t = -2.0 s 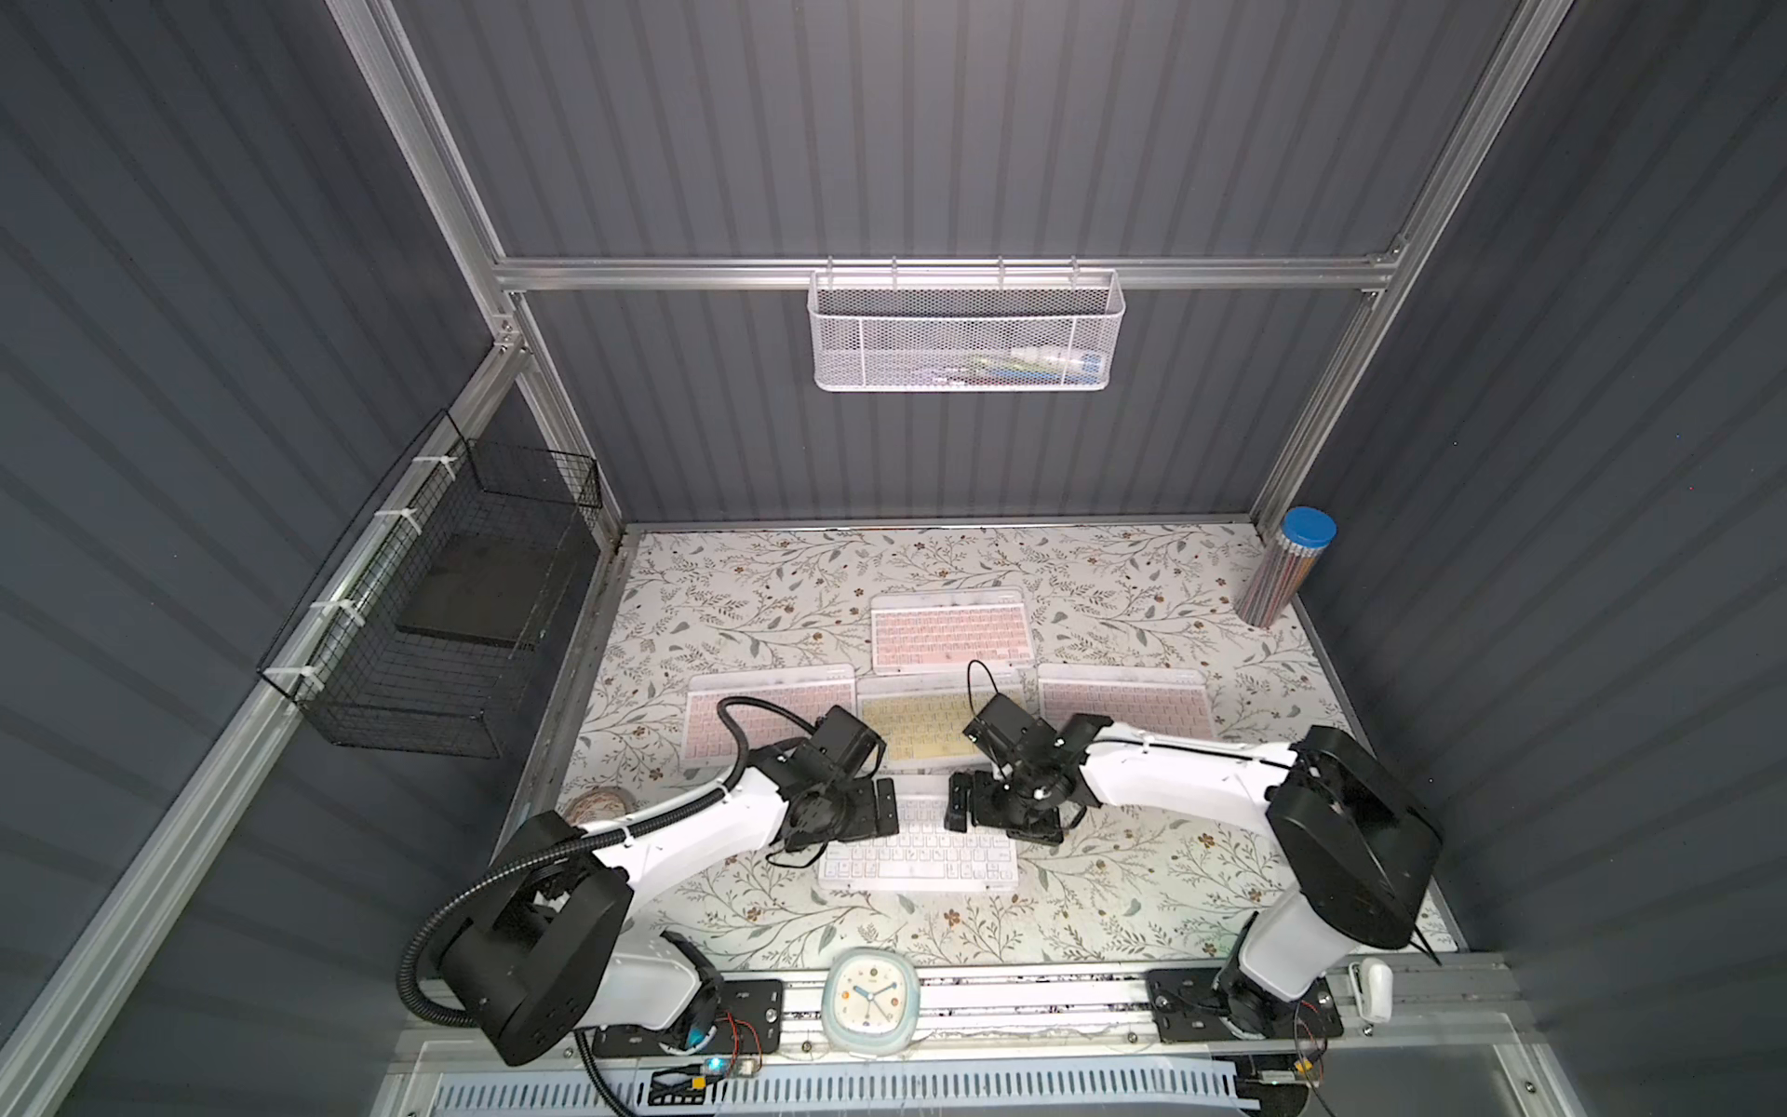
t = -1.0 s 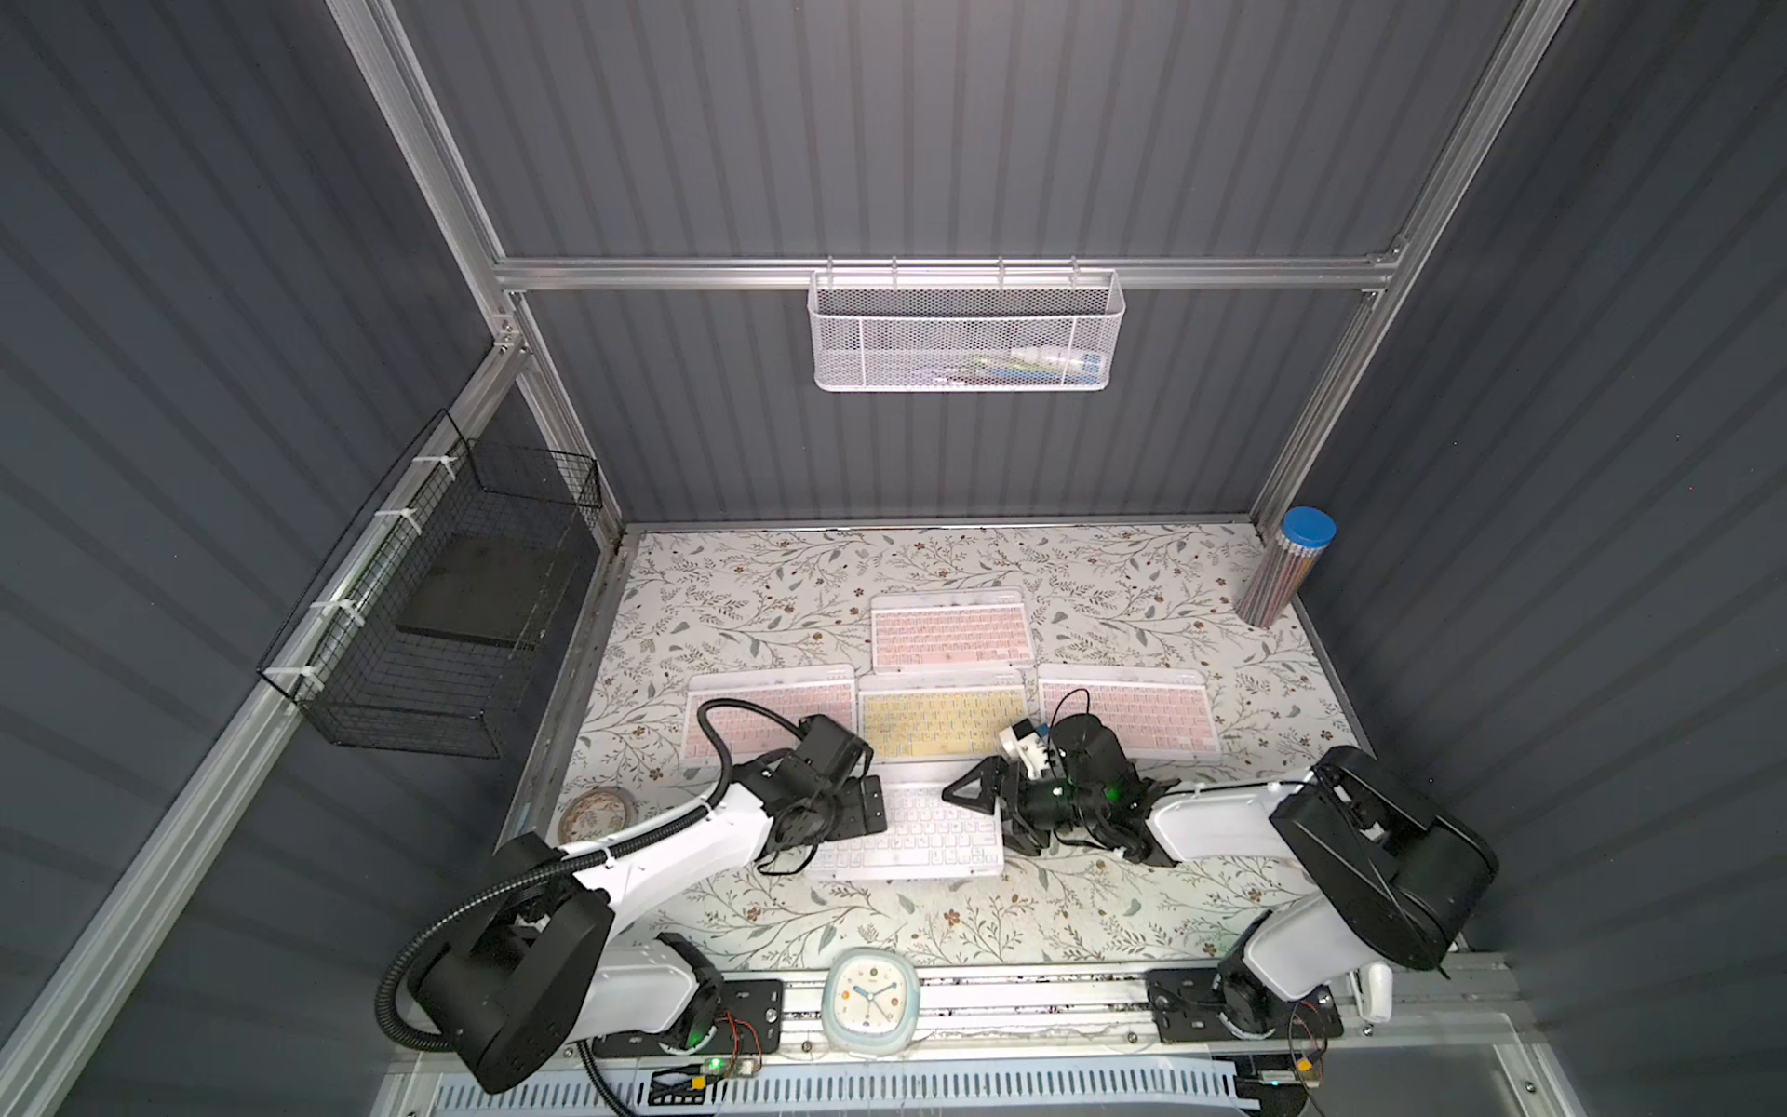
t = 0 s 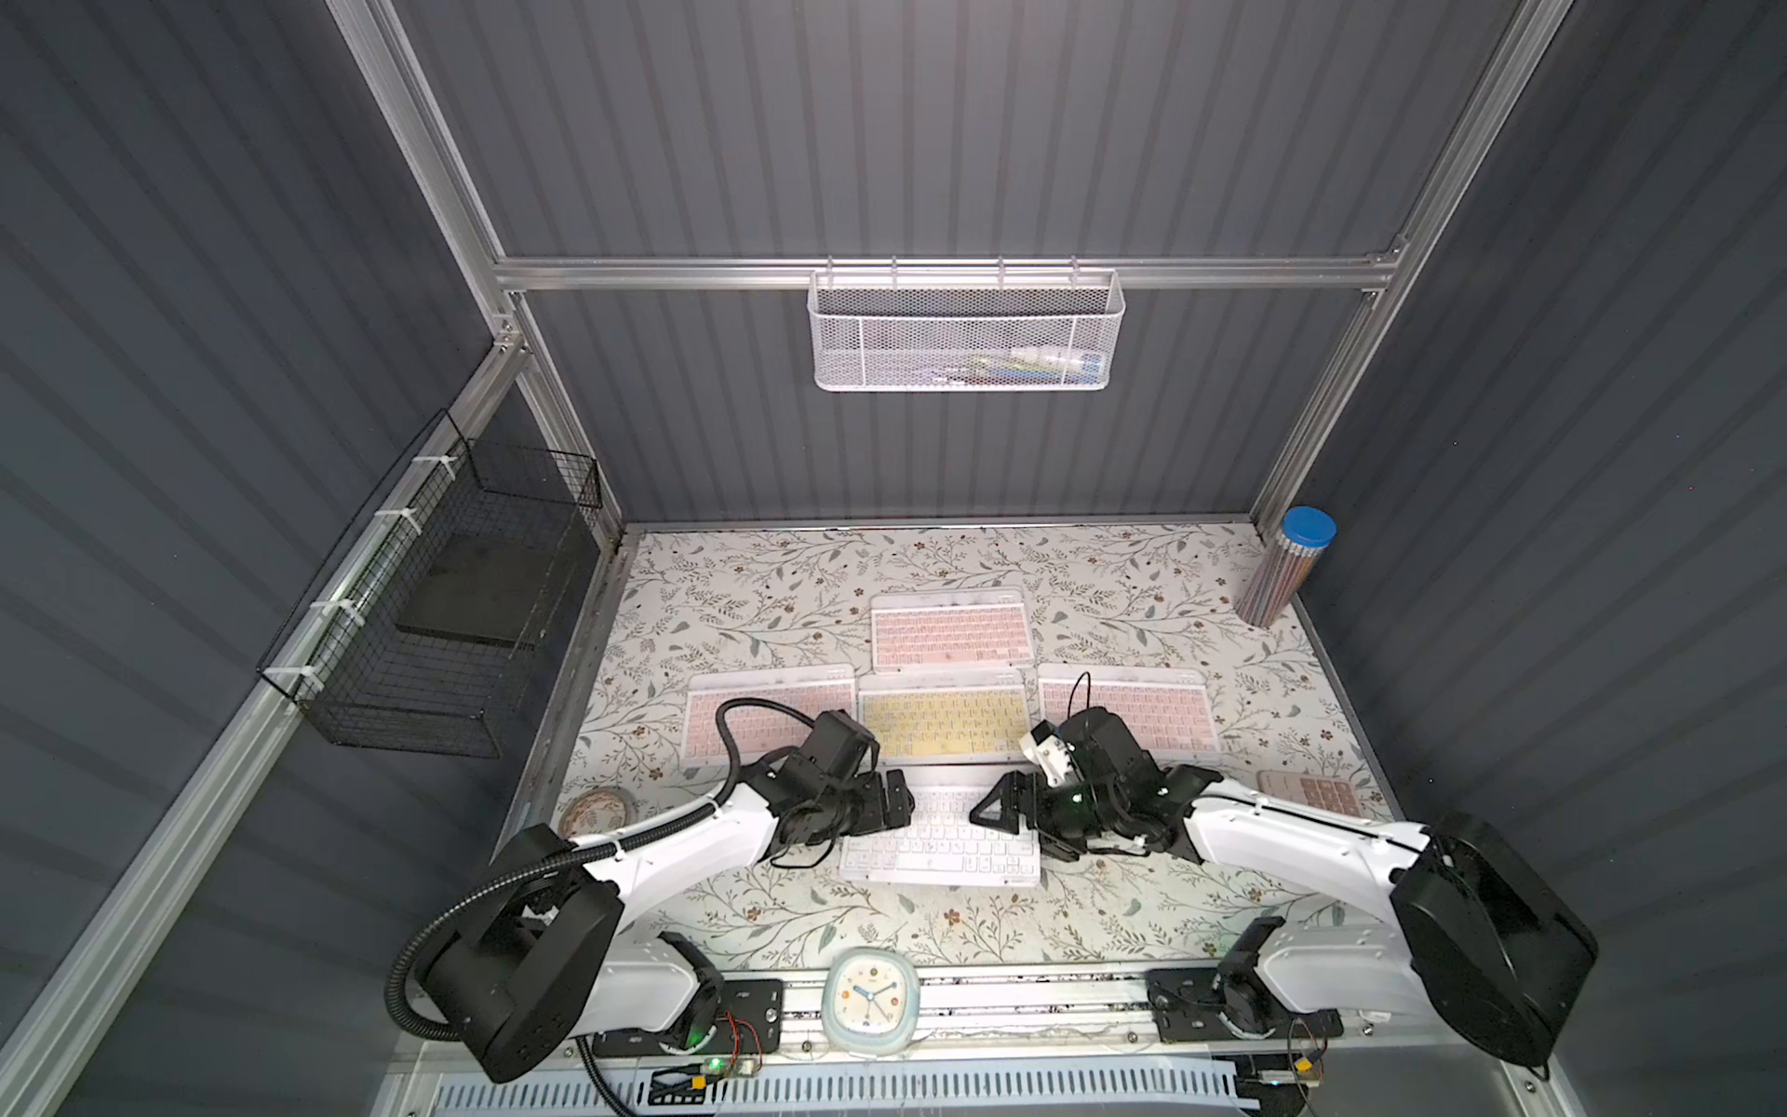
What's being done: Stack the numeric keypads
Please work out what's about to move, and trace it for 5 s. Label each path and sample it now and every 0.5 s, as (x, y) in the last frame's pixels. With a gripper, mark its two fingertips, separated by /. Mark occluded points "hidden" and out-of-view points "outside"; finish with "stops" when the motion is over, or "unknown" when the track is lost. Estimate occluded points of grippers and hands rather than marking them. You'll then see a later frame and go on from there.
white keyboard: (941, 829) (943, 822) (939, 814) (940, 775) (938, 700) (943, 637) (948, 603) stops
robot's left gripper: (847, 820)/(912, 807) (852, 818)/(915, 803) (847, 820)/(912, 806) (829, 753)/(893, 733) (836, 702)/(899, 680) (855, 660)/(911, 637) (868, 635)/(921, 611) stops
robot's right gripper: (972, 818)/(1011, 838) (994, 816)/(1018, 829) (1000, 812)/(1003, 814) (1000, 779)/(1002, 781) (999, 692)/(1000, 694) (995, 628)/(996, 630) (998, 593)/(999, 596) (1005, 582)/(1006, 584) (1001, 587)/(1001, 589) stops

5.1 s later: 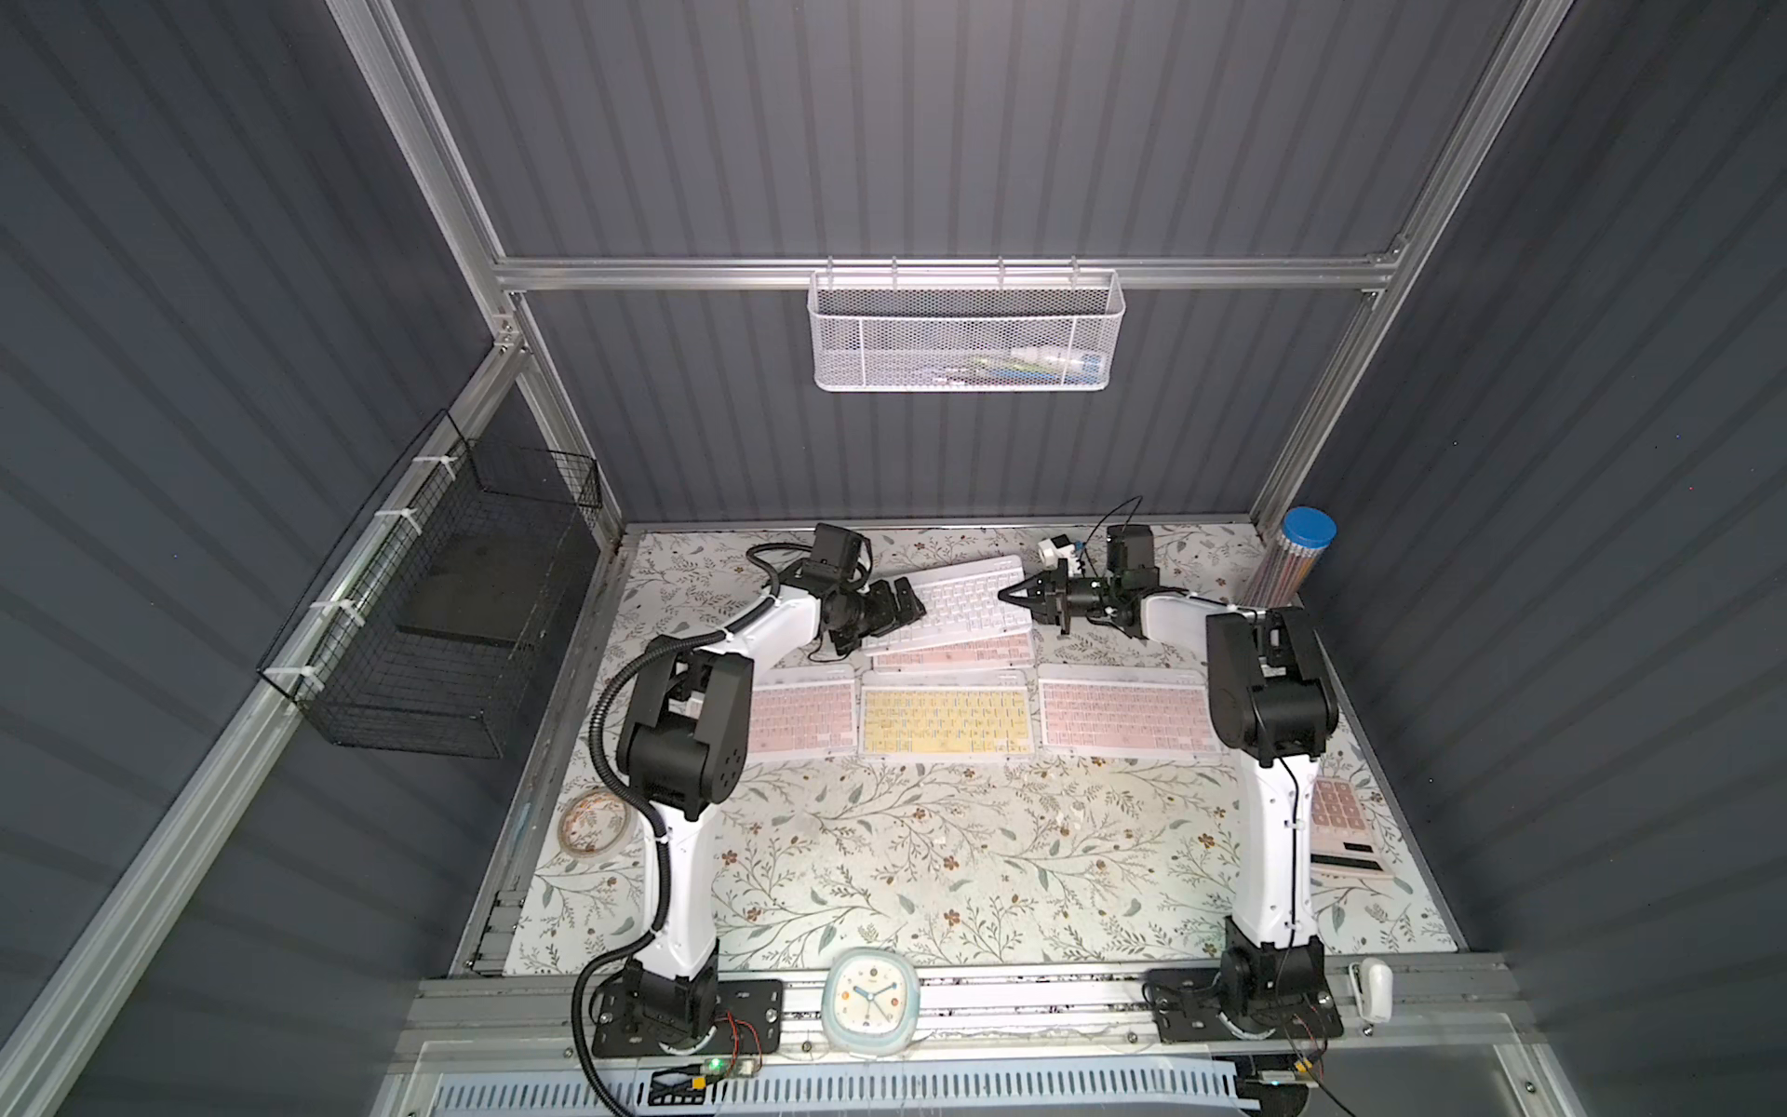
robot's left gripper: (873, 634)/(923, 610) (860, 631)/(909, 605) (862, 636)/(911, 609) (866, 637)/(913, 611) (873, 642)/(921, 617) (874, 645)/(923, 619) (855, 640)/(909, 619) (851, 683)/(911, 667) (853, 696)/(912, 681) stops
robot's right gripper: (998, 597)/(998, 599) (1000, 609)/(1000, 611) (1001, 618)/(1004, 626) (1006, 620)/(1013, 634) (1021, 609)/(1030, 624) (1027, 616)/(1039, 633) (1039, 598)/(1057, 616) (1015, 683)/(1046, 694) (1014, 705)/(1046, 715) (1006, 696)/(1038, 706) (1002, 694)/(1034, 702)

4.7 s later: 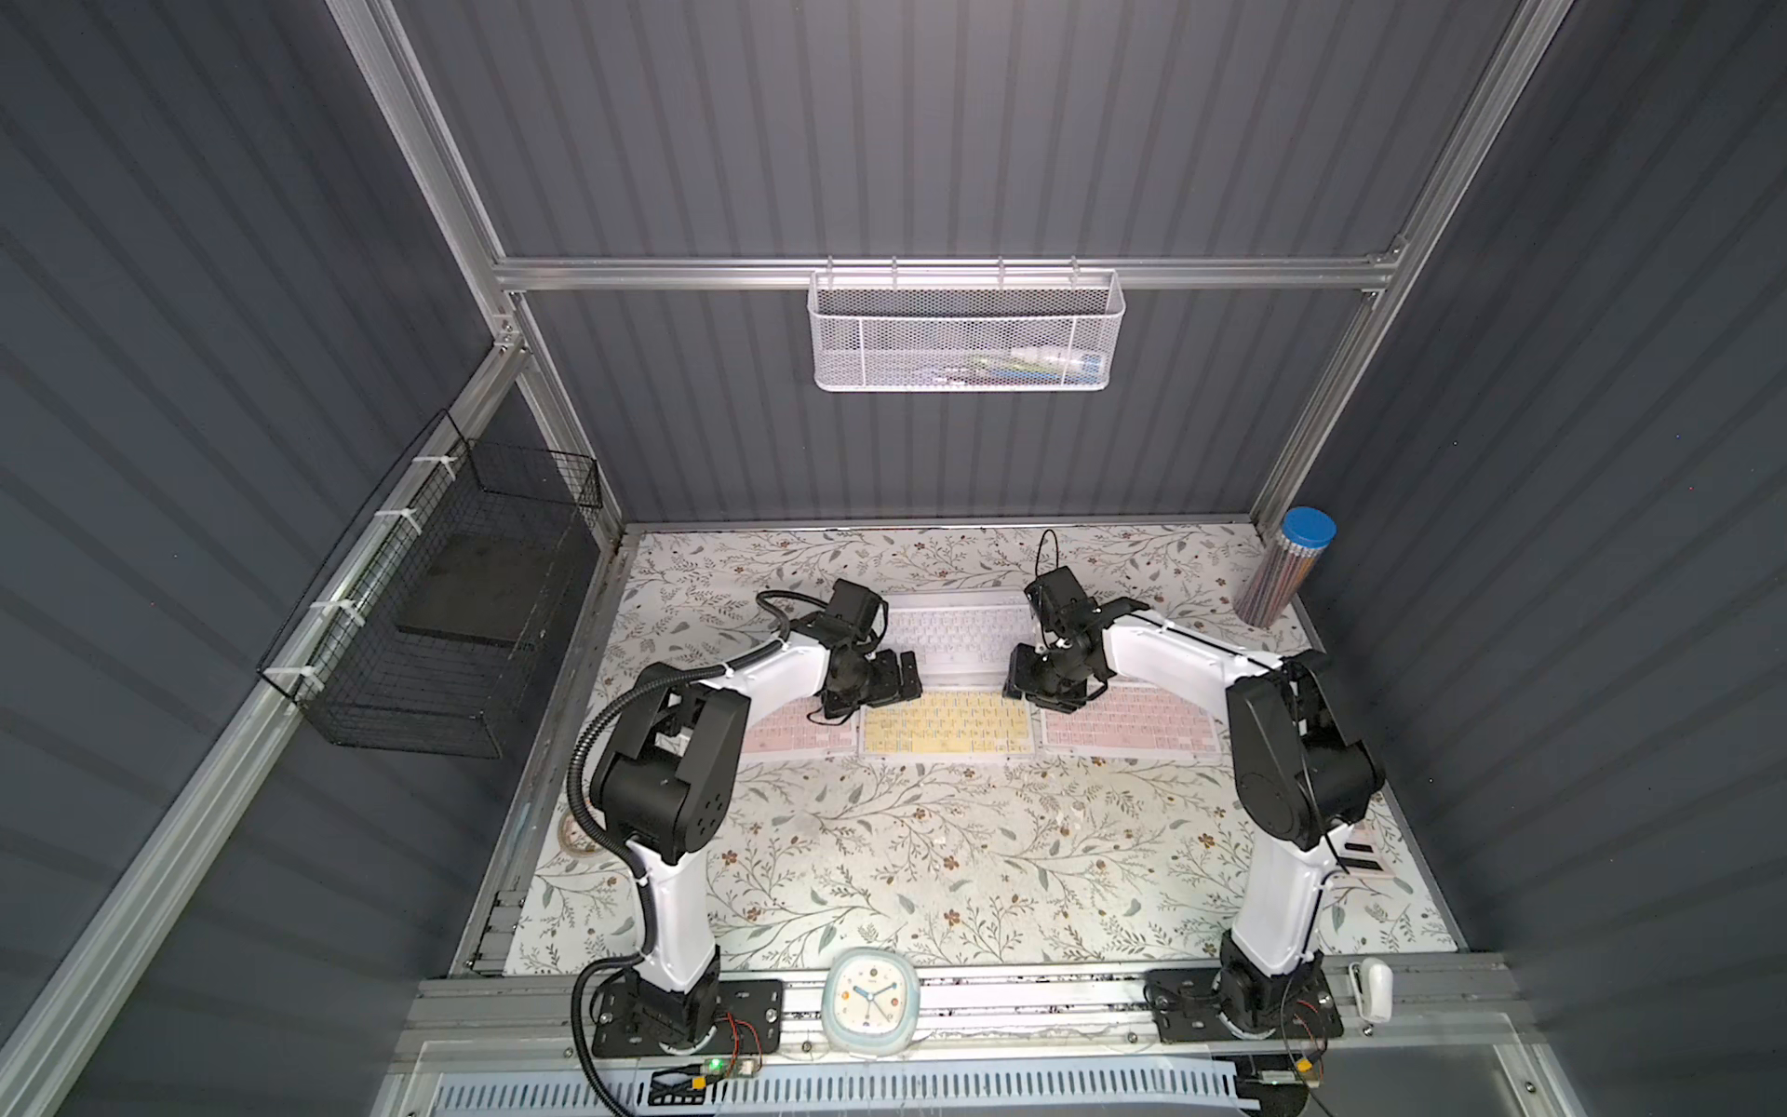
robot's left gripper: (861, 704)/(919, 690) (861, 703)/(919, 689) (862, 703)/(920, 689) (863, 710)/(921, 697) (861, 733)/(922, 720) (863, 736)/(923, 723) (860, 743)/(921, 729) stops
robot's right gripper: (1003, 693)/(1036, 702) (1003, 696)/(1035, 704) (998, 699)/(1029, 707) (999, 710)/(1031, 719) (998, 717)/(1033, 726) (1001, 726)/(1046, 732) (1006, 728)/(1052, 734) (997, 740)/(1044, 745) stops

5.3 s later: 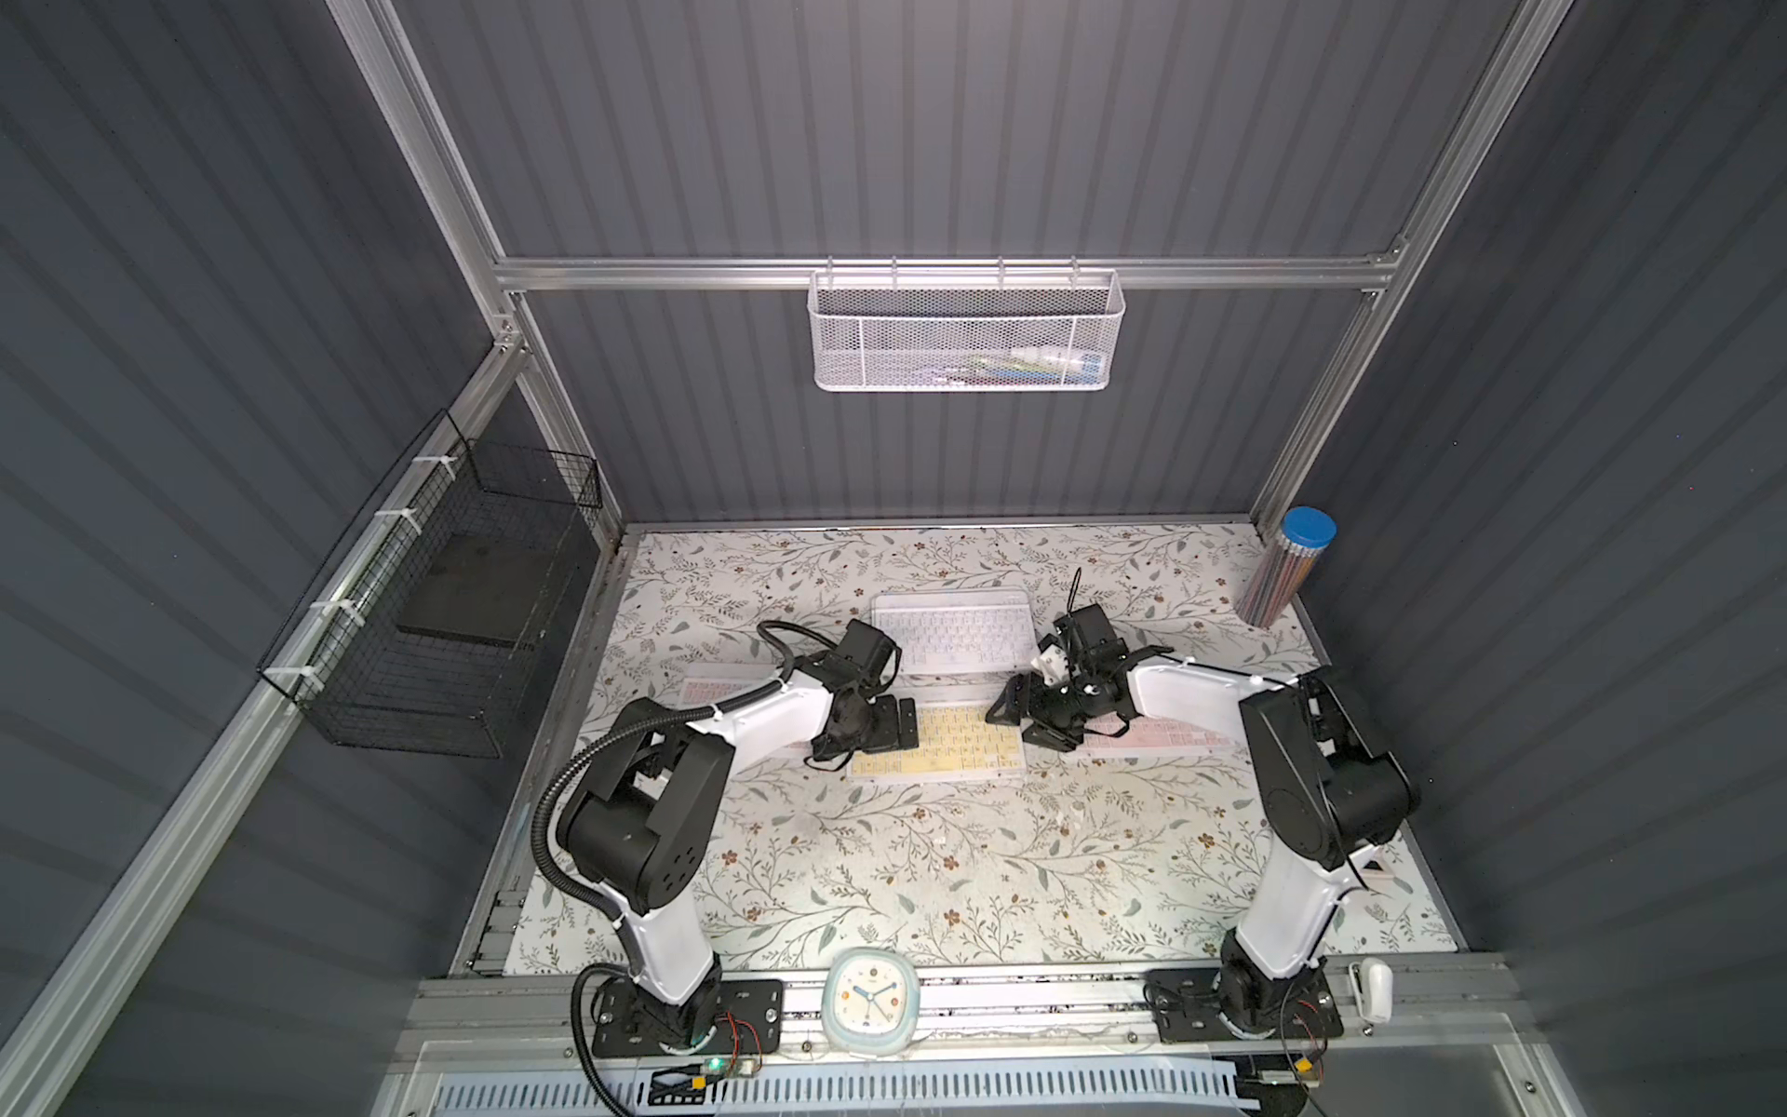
yellow keyboard: (935, 740) (935, 738) (935, 736) (942, 733) (958, 729) (957, 723) (952, 711) (945, 693) (944, 666) (948, 634) (955, 600)
robot's left gripper: (850, 749)/(914, 740) (844, 750)/(908, 741) (843, 750)/(907, 741) (867, 741)/(929, 732) (876, 740)/(936, 730) (875, 739)/(936, 728) (866, 738)/(926, 725) (847, 706)/(903, 685) (864, 695)/(915, 670) (875, 661)/(924, 636) (884, 634)/(933, 611)
robot's right gripper: (984, 720)/(1018, 739) (984, 712)/(1010, 736) (988, 721)/(1011, 743) (977, 725)/(994, 743) (987, 720)/(1009, 739) (1001, 716)/(1018, 731) (1008, 709)/(1010, 710) (1004, 693)/(1005, 695) (1005, 670)/(1006, 672) (1004, 627)/(1005, 628) (1009, 603)/(1009, 604)

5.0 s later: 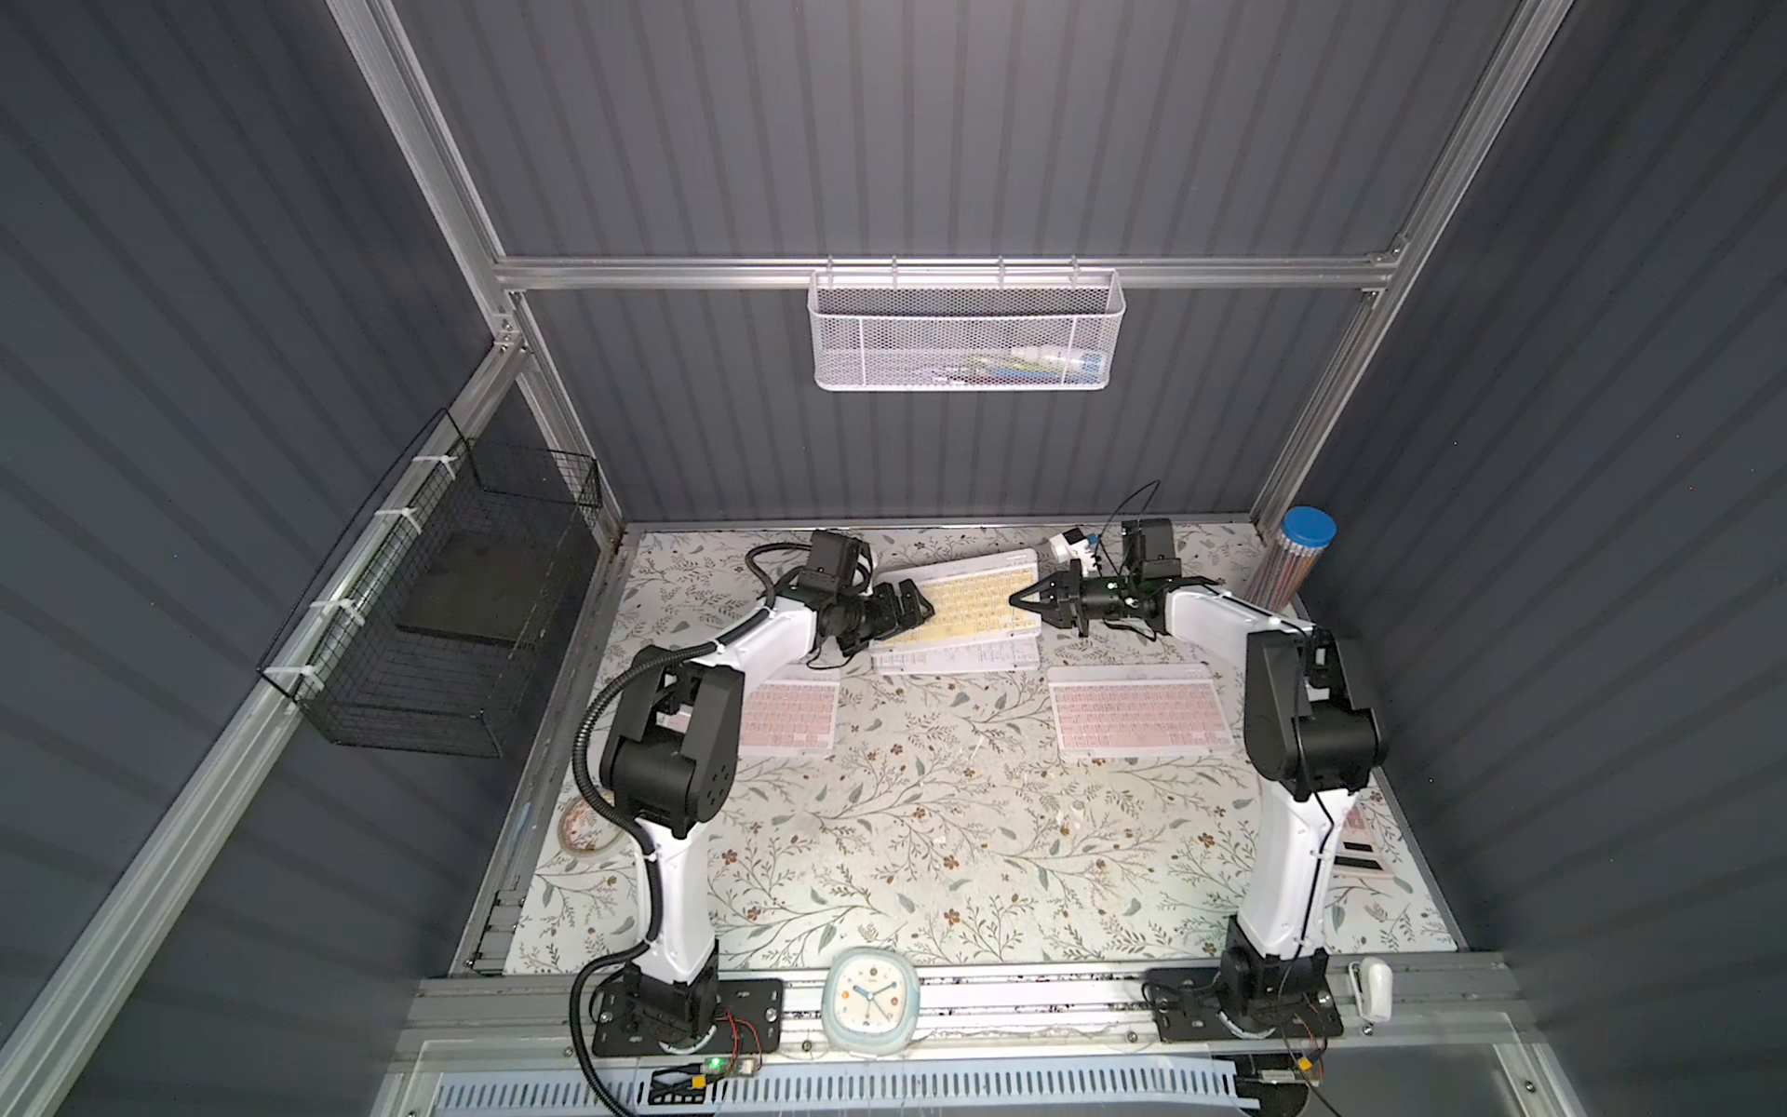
robot's left gripper: (884, 634)/(933, 611) (883, 630)/(934, 610) (875, 633)/(929, 615) (876, 633)/(928, 615) (875, 639)/(928, 621) (874, 639)/(927, 621) (874, 640)/(927, 622) (852, 618)/(910, 604) (876, 626)/(944, 620) (892, 660)/(958, 655) (929, 689)/(995, 682)
robot's right gripper: (1009, 603)/(1009, 604) (1011, 599)/(1011, 601) (1008, 612)/(1008, 613) (1007, 607)/(1009, 616) (1009, 619)/(1022, 637) (1015, 622)/(1033, 640) (1017, 614)/(1036, 632) (1042, 587)/(1091, 609) (1085, 643)/(1144, 663) (1183, 643)/(1244, 676) (1181, 663)/(1242, 691)

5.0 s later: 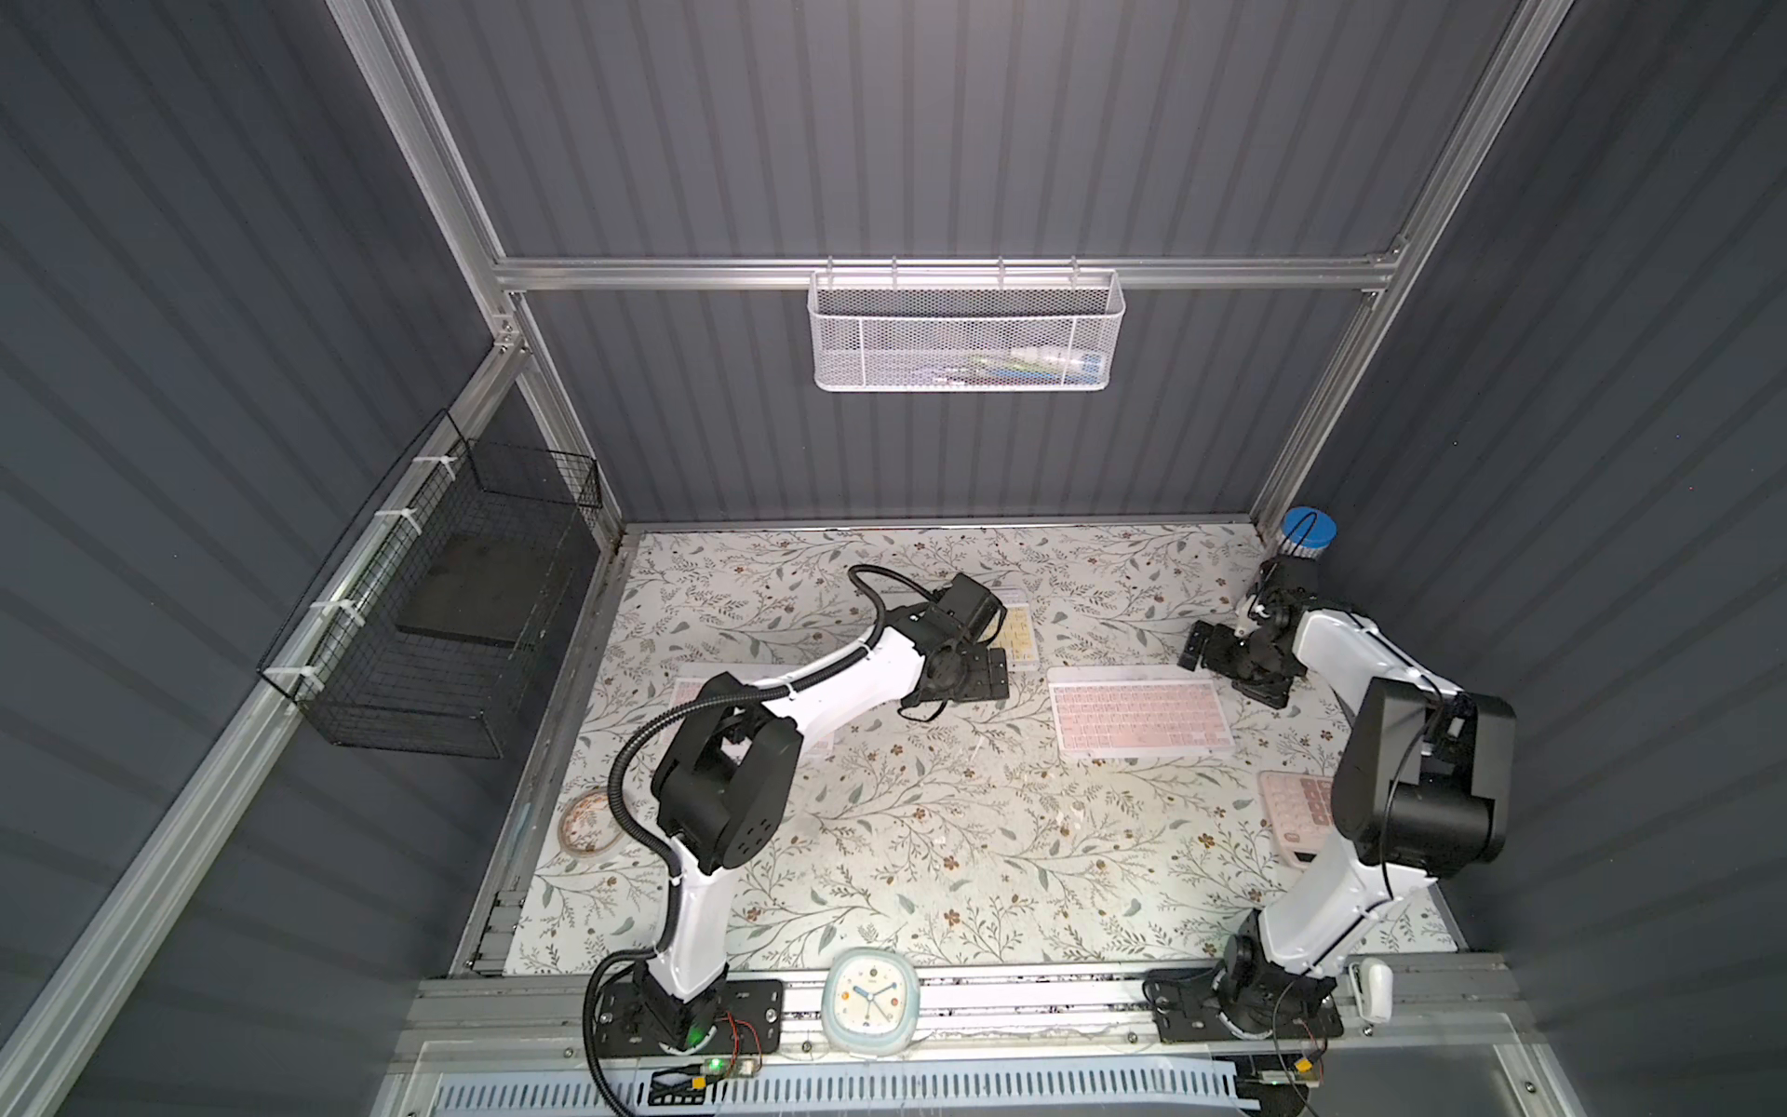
pink keyboard: (1139, 712) (1139, 712) (1139, 712) (1130, 713) (1121, 714) (1111, 715) (1104, 713) (1092, 712) (1063, 715) (1029, 732) (1022, 737)
robot's left gripper: (929, 689)/(995, 682) (952, 683)/(1015, 677) (964, 684)/(1026, 679) (972, 700)/(1034, 695) (979, 697)/(1042, 695) (979, 684)/(1041, 683) (969, 672)/(1030, 670) (978, 687)/(1039, 685) (969, 704)/(1032, 704) (941, 733)/(1006, 733) (953, 761)/(1018, 762)
robot's right gripper: (1181, 663)/(1242, 691) (1183, 668)/(1241, 699) (1170, 677)/(1226, 708) (1149, 694)/(1207, 720) (1137, 705)/(1196, 727) (1136, 705)/(1196, 727) (1128, 706)/(1188, 724) (1116, 704)/(1176, 715) (1086, 712)/(1143, 718) (1058, 742)/(1115, 746) (1058, 739)/(1119, 749)

